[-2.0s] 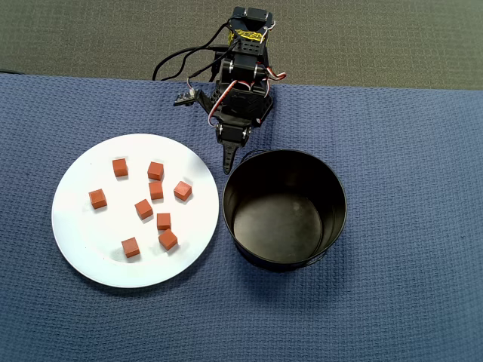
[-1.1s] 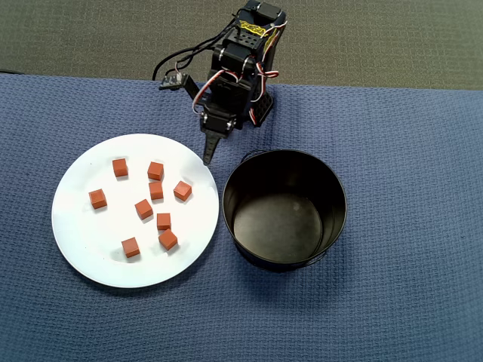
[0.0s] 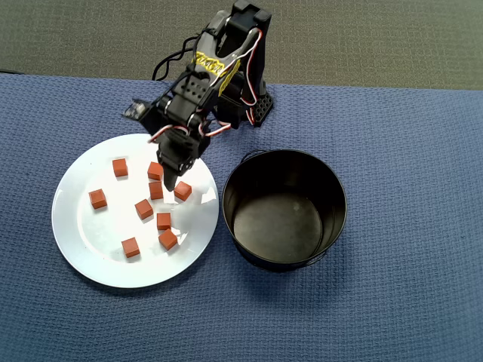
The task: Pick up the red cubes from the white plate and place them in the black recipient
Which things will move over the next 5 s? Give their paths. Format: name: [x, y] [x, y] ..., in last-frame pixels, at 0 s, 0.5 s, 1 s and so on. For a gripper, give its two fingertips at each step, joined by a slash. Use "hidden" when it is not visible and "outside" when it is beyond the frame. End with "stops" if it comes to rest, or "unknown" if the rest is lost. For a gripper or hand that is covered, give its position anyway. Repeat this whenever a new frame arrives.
red cube: [183, 191] [183, 191] [183, 191] [182, 189] [179, 186] [197, 184] [283, 213] [300, 213] stops
gripper: [188, 172]/[178, 185] [184, 182]/[175, 195] [184, 183]/[177, 195] [188, 186]/[184, 197] [188, 183]/[187, 186] [195, 175]/[193, 178] [282, 190]/[283, 197] [217, 186]/[217, 208] [159, 173]/[170, 190] [153, 178]/[163, 194] [152, 182]/[158, 196]

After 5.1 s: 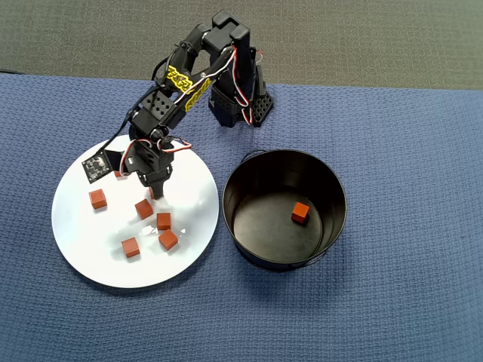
red cube: [300, 213] [300, 213] [300, 213] [300, 238] [291, 241] stops
red cube: [155, 190] [156, 178] [233, 192] [293, 193] stops
red cube: hidden hidden [156, 168] [156, 168] [156, 168] [156, 168] [156, 168] [156, 167] [174, 172] [204, 183] [316, 216]
gripper: [150, 184]/[154, 192] [150, 175]/[151, 178] [225, 191]/[225, 193] [266, 198]/[273, 216] [164, 172]/[157, 187] [158, 163]/[152, 181] [164, 162]/[164, 180] [160, 162]/[159, 177] [154, 165]/[153, 167] [204, 186]/[204, 188] [271, 185]/[283, 201]

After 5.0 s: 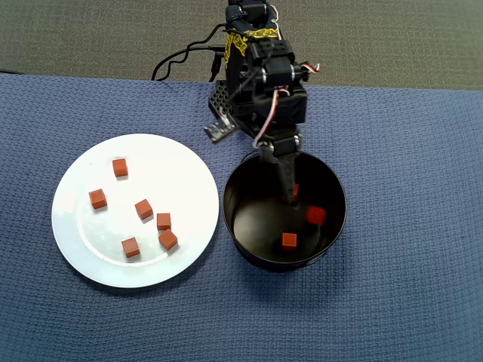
red cube: [316, 216] [300, 218] [300, 218] [300, 218] [300, 218] [300, 218] [300, 217] [303, 213] [311, 207] stops
red cube: [120, 167] [120, 167] [120, 167] [120, 167] [120, 167] [140, 170] [200, 187] [282, 226] [279, 230] stops
gripper: [271, 185]/[283, 201] [171, 162]/[178, 185] [140, 164]/[146, 184] [133, 166]/[137, 184] [121, 166]/[124, 177] [126, 167]/[126, 170] [206, 186]/[207, 188] [234, 184]/[250, 203] [125, 177]/[128, 200] [111, 181]/[113, 199] [105, 188]/[106, 205]

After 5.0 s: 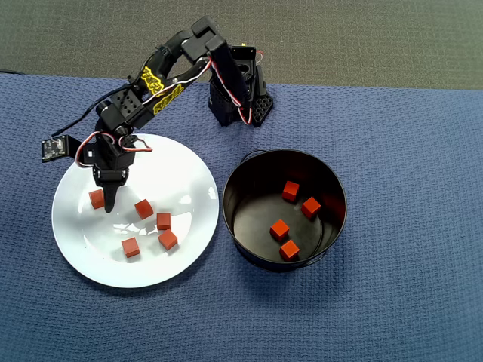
red cube: [97, 199] [97, 199] [97, 199] [98, 194] [122, 179] [230, 196] [293, 209] stops
gripper: [105, 188]/[106, 205] [98, 193]/[98, 208] [98, 196]/[98, 210] [98, 196]/[98, 198] [117, 174]/[116, 176] [232, 191]/[234, 193] [205, 190]/[214, 210] [125, 183]/[125, 203] [120, 194]/[123, 210] [130, 211]/[134, 227] [130, 212]/[134, 227]

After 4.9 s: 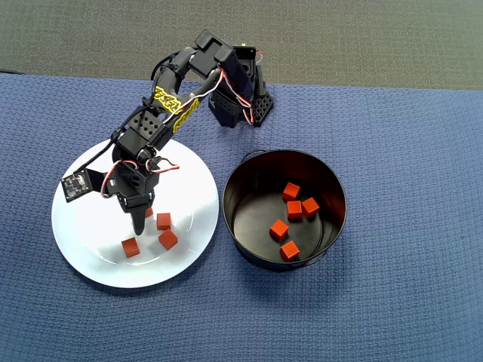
red cube: [279, 230] [279, 230] [279, 230] [279, 230] [279, 230] [280, 230] [285, 233] [290, 235] stops
red cube: [143, 209] [144, 209] [145, 209] [143, 204] [141, 198] [161, 197] [204, 202] [246, 207] [272, 210] stops
gripper: [130, 212]/[135, 228] [130, 207]/[134, 222] [137, 204]/[141, 217] [141, 206]/[145, 215] [133, 205]/[133, 208] [172, 201]/[172, 203] [259, 197]/[267, 214] [132, 198]/[130, 220] [123, 222]/[122, 244] [139, 238]/[142, 260] [139, 237]/[150, 257]

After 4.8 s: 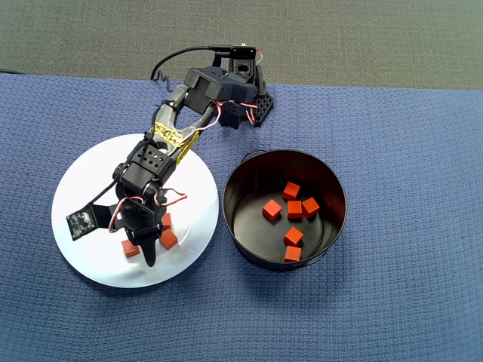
red cube: [293, 255] [293, 255] [293, 255] [293, 255] [293, 255] [293, 255] [293, 255] [293, 255] [292, 256] [288, 257] [283, 255]
red cube: [293, 237] [293, 237] [293, 237] [293, 237] [293, 237] [293, 237] [293, 237] [293, 237] [298, 240] [302, 237] [299, 228]
red cube: [272, 210] [272, 210] [272, 210] [272, 210] [272, 210] [272, 210] [272, 210] [272, 210] [270, 207] [267, 203] [265, 200]
red cube: [131, 247] [131, 247] [131, 247] [131, 247] [129, 246] [135, 227] [156, 187] [199, 181] [249, 201] [282, 226] [280, 231]
gripper: [140, 237]/[147, 259] [134, 235]/[148, 253] [128, 240]/[138, 258] [124, 241]/[130, 254] [124, 241]/[126, 246] [117, 241]/[118, 244] [156, 190]/[156, 193] [205, 185]/[206, 187] [248, 176]/[249, 178] [244, 180]/[253, 194] [153, 209]/[159, 223]

